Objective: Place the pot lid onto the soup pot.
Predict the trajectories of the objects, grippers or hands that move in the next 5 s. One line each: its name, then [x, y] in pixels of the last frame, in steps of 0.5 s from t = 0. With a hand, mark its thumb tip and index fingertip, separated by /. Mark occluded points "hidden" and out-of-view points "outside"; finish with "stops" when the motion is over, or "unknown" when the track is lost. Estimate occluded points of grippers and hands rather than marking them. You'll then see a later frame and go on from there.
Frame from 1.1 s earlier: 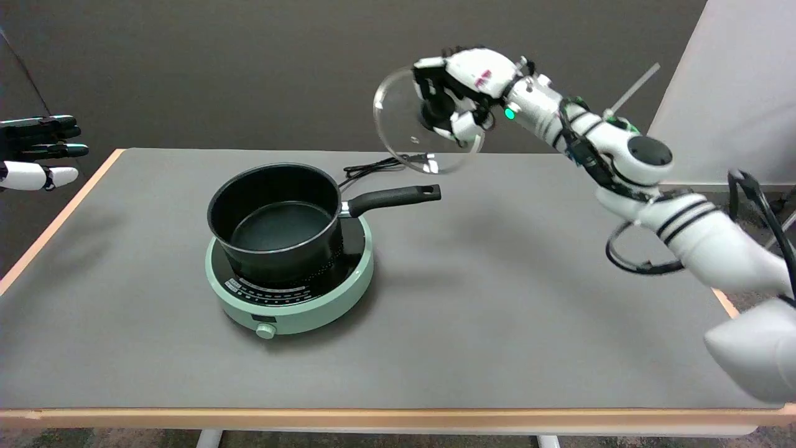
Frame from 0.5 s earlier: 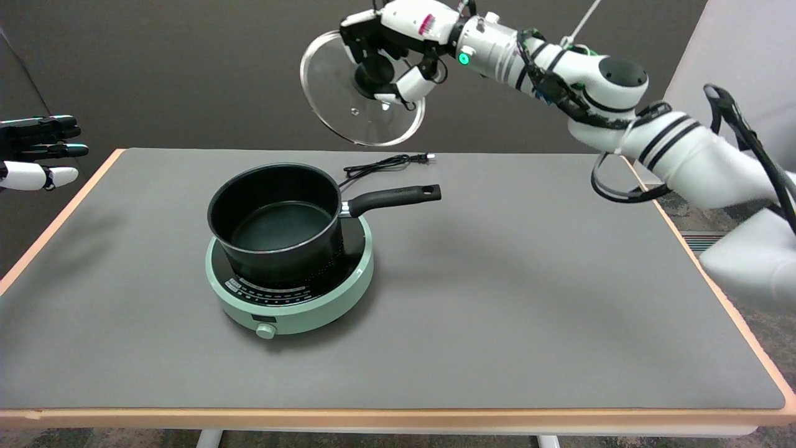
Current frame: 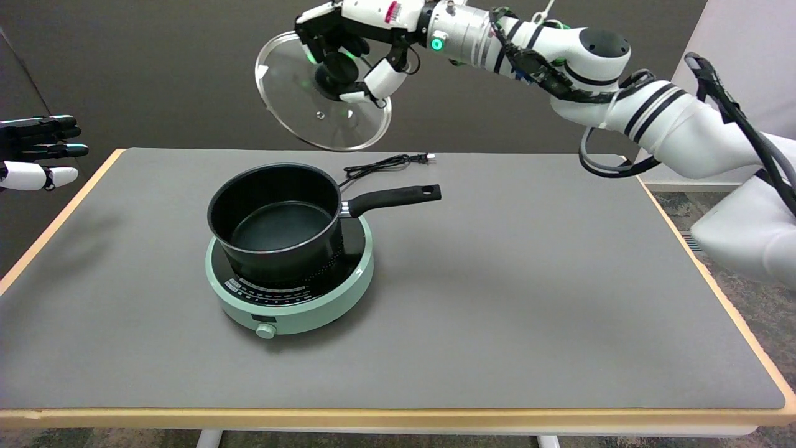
glass pot lid with black knob: [323, 91] [299, 107] [285, 121] [274, 147] [273, 177] [271, 202] stops
right robot hand: [342, 97]/[318, 66] [319, 111]/[291, 83] [305, 123]/[274, 98] [295, 143]/[261, 123] [289, 170]/[253, 155] [285, 192]/[247, 181] [284, 197]/[246, 185] [285, 190]/[247, 179] [285, 189]/[248, 177] [286, 191]/[251, 179] [286, 194]/[251, 184]

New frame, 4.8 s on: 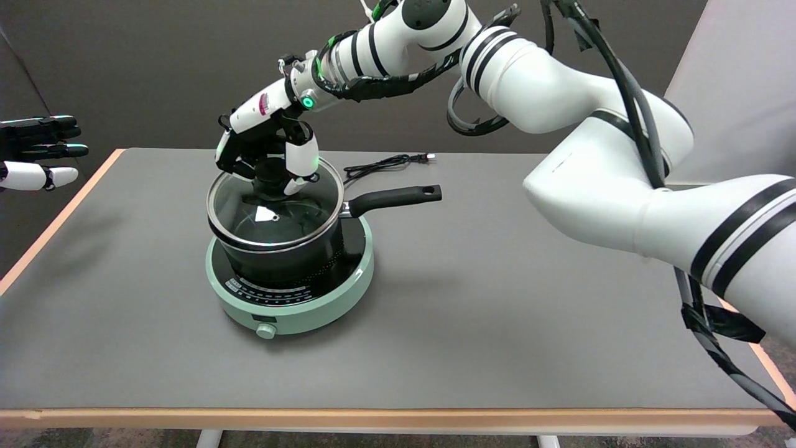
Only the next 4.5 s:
right robot hand: [286, 193]/[251, 182] [286, 195]/[251, 186] [289, 198]/[247, 192] [285, 198]/[231, 188] [279, 198]/[215, 183] [279, 183]/[211, 156] [292, 152]/[229, 112] [353, 91]/[331, 26] [474, 31]/[470, 0] [540, 23]/[532, 0]

